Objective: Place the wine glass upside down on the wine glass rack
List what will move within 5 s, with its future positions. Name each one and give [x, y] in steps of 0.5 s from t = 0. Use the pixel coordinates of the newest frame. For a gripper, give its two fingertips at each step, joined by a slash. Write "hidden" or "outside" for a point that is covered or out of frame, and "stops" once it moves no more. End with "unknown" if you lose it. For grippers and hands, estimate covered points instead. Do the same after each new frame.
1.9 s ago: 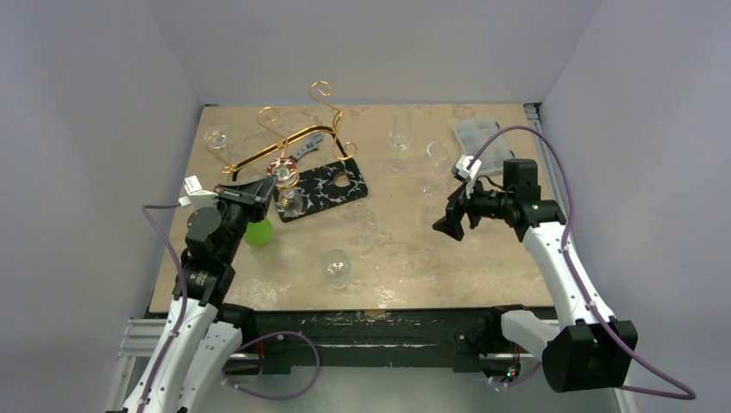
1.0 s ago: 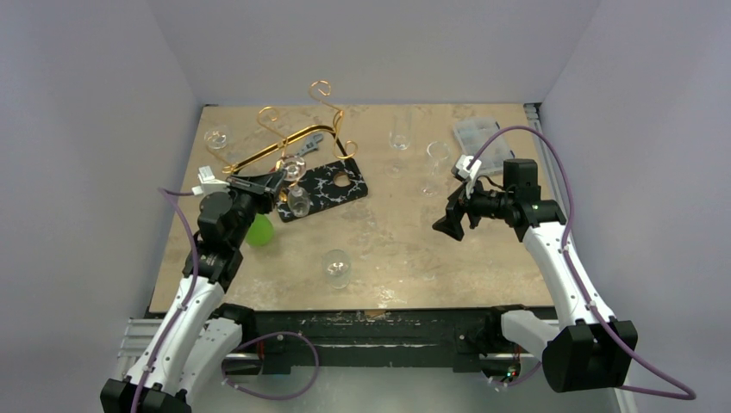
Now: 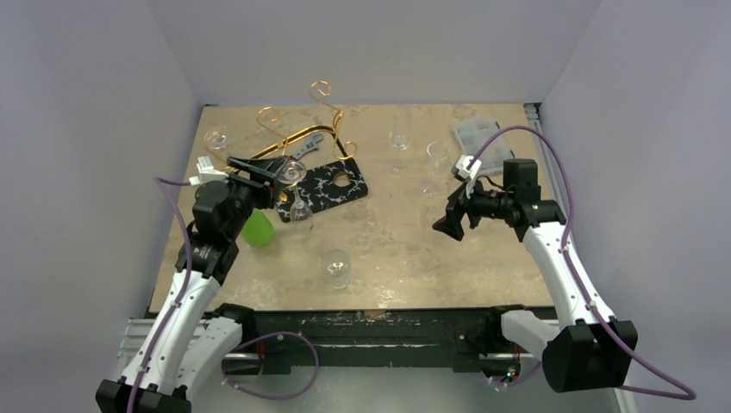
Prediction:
robot's left gripper: [283, 176]/[285, 158] [285, 173]/[291, 155] [285, 172]/[294, 154] [285, 171]/[296, 153] [284, 170]/[297, 153] [282, 167]/[296, 150] [280, 166]/[296, 150] [272, 161]/[290, 145] [263, 157]/[283, 142] [254, 156]/[277, 141] [238, 158]/[268, 144]

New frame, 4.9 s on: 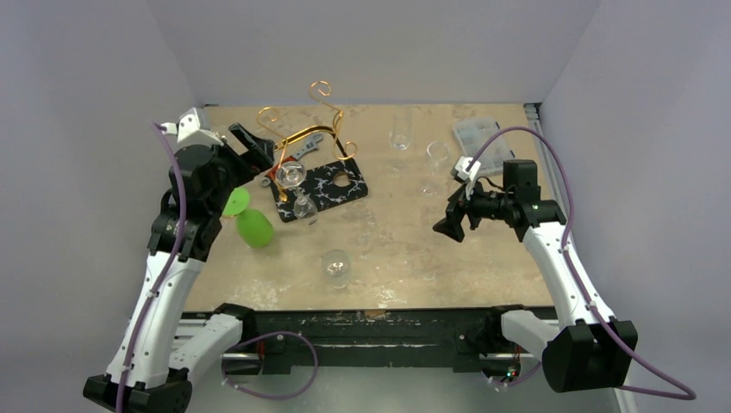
robot's left gripper: [241, 157]/[270, 142] [231, 163]/[265, 153] [261, 179]/[291, 184] [302, 212]/[322, 228] [323, 236]/[344, 257] [320, 230]/[345, 250] [319, 230]/[344, 249] [322, 232]/[344, 247] [315, 242]/[336, 256] stops

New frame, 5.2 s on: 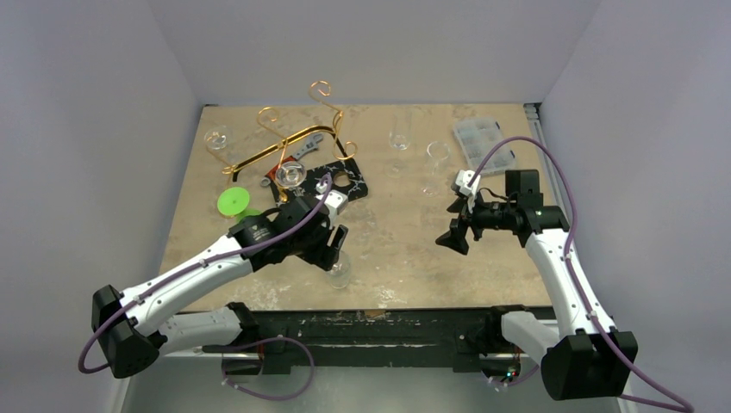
clear wine glass: [335, 267] [335, 267] [335, 267] [338, 267] [349, 265] [366, 258] [375, 251] [382, 247] [388, 244] [392, 241] [400, 236]
robot's left gripper: [316, 247]/[337, 258] [318, 248]/[335, 258] [325, 255]/[330, 258] [328, 258]/[328, 258] [342, 256]/[342, 256] [360, 248]/[360, 248] [367, 241]/[367, 241] [371, 237]/[371, 237] [380, 233]/[380, 233] [381, 231]/[381, 231] [373, 225]/[388, 237]
robot's right gripper: [436, 240]/[446, 212] [436, 240]/[446, 212] [436, 240]/[446, 212] [435, 240]/[445, 212] [430, 245]/[436, 221] [427, 241]/[434, 222] [424, 239]/[431, 222] [420, 236]/[426, 226] [412, 237]/[415, 233] [409, 239]/[409, 239] [414, 233]/[414, 233]

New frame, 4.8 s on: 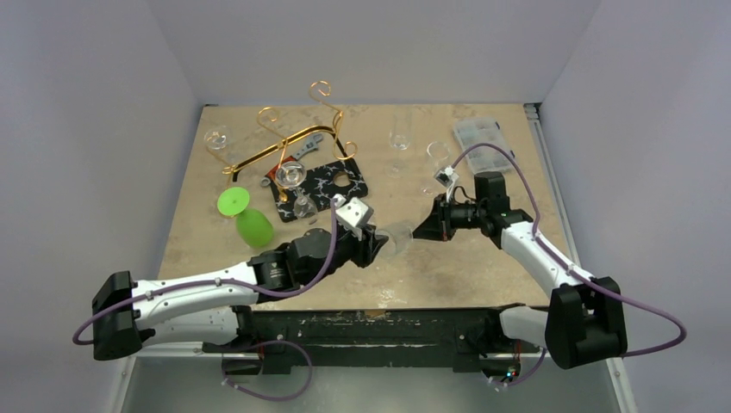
clear wine glass: [399, 236] [403, 236] [408, 238] [421, 228] [435, 231] [417, 238] [405, 245] [400, 248] [398, 243] [391, 243] [382, 244]
robot's left gripper: [378, 228]/[387, 236] [356, 224]/[378, 240] [336, 224]/[366, 241] [336, 228]/[362, 239] [341, 231]/[365, 241] [345, 234]/[365, 243] [342, 237]/[359, 244] [344, 238]/[359, 244] [349, 242]/[362, 245] [364, 243]/[372, 241] [374, 243]/[377, 241]
robot's right gripper: [412, 234]/[412, 234] [418, 234]/[418, 234] [422, 233]/[422, 233] [439, 213]/[439, 213] [447, 209]/[447, 209] [424, 209]/[424, 209] [409, 227]/[409, 227] [403, 240]/[403, 240] [403, 236]/[403, 236] [395, 238]/[395, 238] [387, 242]/[387, 242]

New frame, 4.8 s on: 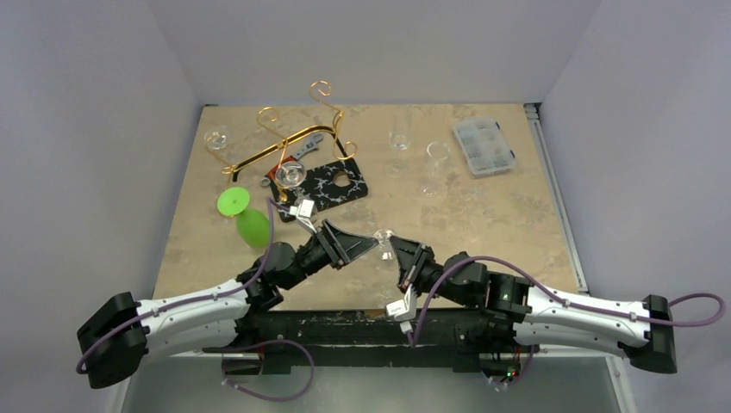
clear wine glass: [384, 244] [379, 243] [374, 242] [369, 241] [363, 237] [357, 233] [345, 225] [333, 210] [328, 185] [314, 157] [298, 142]
robot's left gripper: [372, 243]/[376, 240] [379, 246]/[380, 245] [375, 243]/[375, 243] [366, 245]/[366, 245] [359, 247]/[359, 247] [353, 241]/[353, 241] [345, 240]/[345, 240] [332, 227]/[332, 227] [334, 200]/[334, 200] [320, 169]/[320, 169] [306, 155]/[306, 155]
robot's right gripper: [389, 240]/[389, 240] [386, 243]/[386, 243] [387, 246]/[385, 243] [404, 255]/[393, 239] [415, 241]/[412, 208] [427, 219]/[443, 183] [434, 220]/[454, 193] [433, 223]/[450, 200] [442, 214]/[460, 194] stops

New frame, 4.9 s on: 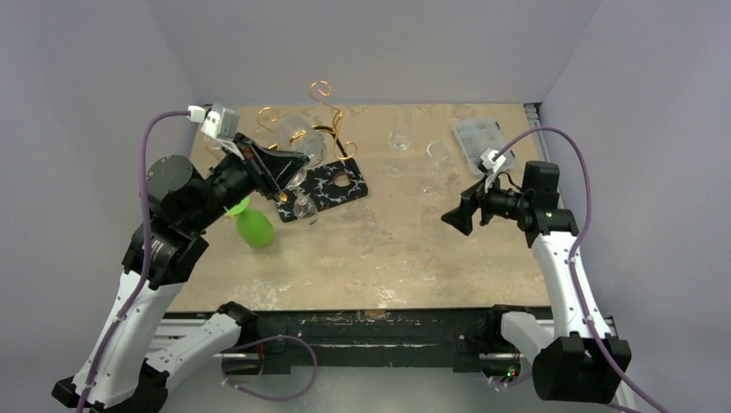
clear wine glass: [299, 143] [289, 133] [281, 125] [278, 119] [275, 113] [274, 107] [271, 96] [272, 82] [280, 76] [284, 81] [288, 94]
robot's left gripper: [306, 155]/[306, 155] [296, 146]/[297, 146] [288, 136]/[288, 136] [285, 132]/[285, 132] [282, 121]/[282, 121] [282, 116]/[282, 116] [281, 105]/[281, 105] [273, 76]/[273, 76] [281, 70]/[281, 70] [281, 72]/[281, 72] [285, 85]/[285, 85]

